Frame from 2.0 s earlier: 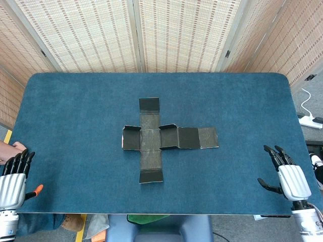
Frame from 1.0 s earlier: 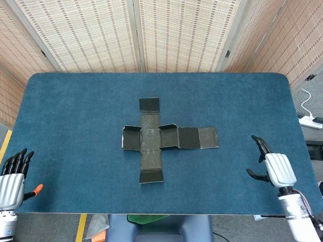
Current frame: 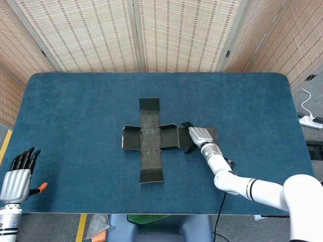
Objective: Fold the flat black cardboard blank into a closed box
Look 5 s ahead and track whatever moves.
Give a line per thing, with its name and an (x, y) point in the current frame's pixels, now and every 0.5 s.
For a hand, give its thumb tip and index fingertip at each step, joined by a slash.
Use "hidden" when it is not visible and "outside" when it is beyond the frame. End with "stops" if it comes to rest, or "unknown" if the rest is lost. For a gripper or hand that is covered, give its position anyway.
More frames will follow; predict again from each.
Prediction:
black cardboard box blank: (160, 140) (160, 140) (159, 142) (155, 149) (154, 155) (153, 156) (151, 157) (151, 157) (151, 159) stops
left robot hand: (46, 184)/(40, 150) (47, 184)/(40, 151) (49, 179)/(45, 148) (66, 164)/(66, 136) (91, 155)/(96, 128) (108, 161)/(115, 132) (119, 165)/(126, 134) (127, 168)/(133, 136) (133, 173)/(138, 141) (136, 177)/(141, 148) (138, 177)/(138, 153)
right robot hand: (185, 153)/(182, 124) (186, 152)/(183, 124) (185, 151)/(181, 126) (181, 154)/(174, 130) (179, 159)/(171, 134) (178, 160)/(169, 136) (172, 159)/(162, 136) (164, 155)/(153, 137) (158, 156)/(146, 140) (154, 160)/(140, 145) (153, 158)/(137, 143)

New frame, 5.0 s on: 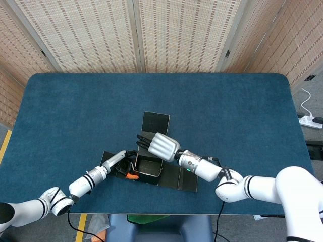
black cardboard box blank: (151, 160) (146, 155) (132, 142) (123, 131) (120, 127) (120, 132) (121, 137) (121, 139) (120, 137) (124, 139) (135, 145)
left robot hand: (138, 177)/(138, 153) (131, 174)/(131, 149) (117, 164)/(114, 141) (105, 152)/(102, 134) (103, 149)/(101, 133) (107, 156)/(104, 136) (113, 162)/(108, 139) (116, 164)/(110, 141) (118, 166)/(112, 140) (122, 168)/(116, 142) (124, 171)/(124, 144)
right robot hand: (153, 158)/(137, 143) (163, 156)/(147, 140) (198, 157)/(187, 128) (190, 156)/(189, 122) (169, 152)/(166, 114) (157, 149)/(146, 110) (151, 150)/(137, 115) (150, 149)/(134, 116) (148, 151)/(130, 123) (147, 157)/(129, 135) (148, 163)/(128, 144)

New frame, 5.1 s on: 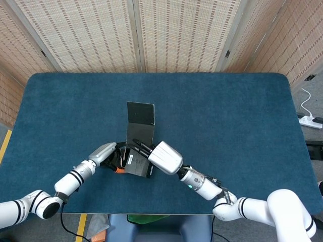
right robot hand: (148, 164)/(128, 146) (149, 167)/(131, 150) (148, 167)/(131, 151) (147, 166)/(133, 153) (147, 167)/(136, 157) (147, 168)/(139, 159) (148, 168)/(142, 160) (147, 169)/(141, 161) (147, 169)/(140, 161) (149, 169)/(135, 157) (147, 170)/(135, 161)

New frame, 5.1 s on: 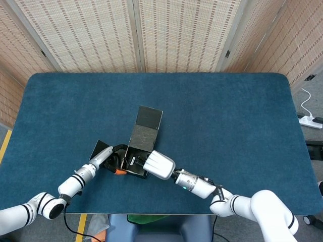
black cardboard box blank: (136, 148) (137, 147) (138, 147) (138, 147) (141, 146) (146, 146) (146, 145) (140, 144) (131, 142) (131, 142) (129, 140)
left robot hand: (126, 172)/(128, 147) (127, 172)/(129, 147) (129, 172)/(130, 147) (129, 172)/(129, 147) (128, 172)/(130, 148) (125, 173)/(124, 146) (118, 174)/(112, 142) (113, 176)/(109, 140) (110, 176)/(107, 140) (108, 177)/(105, 141) (105, 178)/(102, 142)
right robot hand: (146, 170)/(135, 162) (146, 172)/(135, 163) (147, 173)/(138, 165) (148, 173)/(140, 165) (150, 173)/(139, 162) (162, 171)/(146, 154) (175, 174)/(164, 147) (166, 174)/(162, 143) (153, 169)/(151, 138) (149, 171)/(151, 141) (141, 169)/(148, 139)

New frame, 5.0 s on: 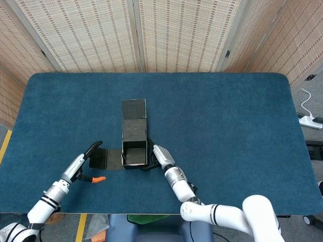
black cardboard box blank: (129, 140) (129, 125) (131, 124) (136, 133) (140, 143) (140, 144) (141, 145) (142, 148) (143, 150) (142, 152) (141, 153)
left robot hand: (105, 178)/(102, 142) (100, 178)/(98, 161) (116, 192)/(123, 172) (114, 178)/(121, 155) (112, 163)/(117, 139) (122, 166)/(129, 144) (127, 170)/(136, 153) (130, 174)/(141, 160) (133, 179)/(142, 164) (133, 179)/(140, 167) (132, 179)/(139, 168)
right robot hand: (141, 169)/(148, 139) (134, 155)/(146, 130) (139, 153)/(153, 128) (145, 163)/(156, 136) (149, 174)/(157, 145) (148, 178)/(154, 149) (149, 178)/(155, 149) (152, 180)/(155, 151) (153, 182)/(156, 154) (152, 185)/(155, 156) (151, 186)/(154, 157)

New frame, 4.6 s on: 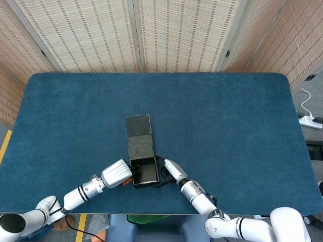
black cardboard box blank: (142, 153) (141, 153) (142, 148) (141, 141) (141, 140) (144, 143) (146, 144) (146, 144) (146, 144) (143, 142) (141, 141)
left robot hand: (132, 179)/(140, 167) (131, 179)/(139, 168) (129, 175)/(138, 161) (122, 169)/(131, 148) (115, 169)/(121, 141) (114, 171)/(118, 141) (115, 177)/(118, 143) (126, 174)/(129, 143) (133, 176)/(134, 145) (134, 173)/(131, 146) (131, 176)/(128, 146)
right robot hand: (151, 186)/(155, 157) (151, 186)/(154, 157) (150, 181)/(155, 152) (148, 174)/(154, 146) (149, 174)/(154, 144) (150, 180)/(157, 148) (157, 182)/(161, 149) (173, 169)/(179, 128) (177, 168)/(183, 128) (183, 166)/(189, 135) (162, 146)/(168, 124)

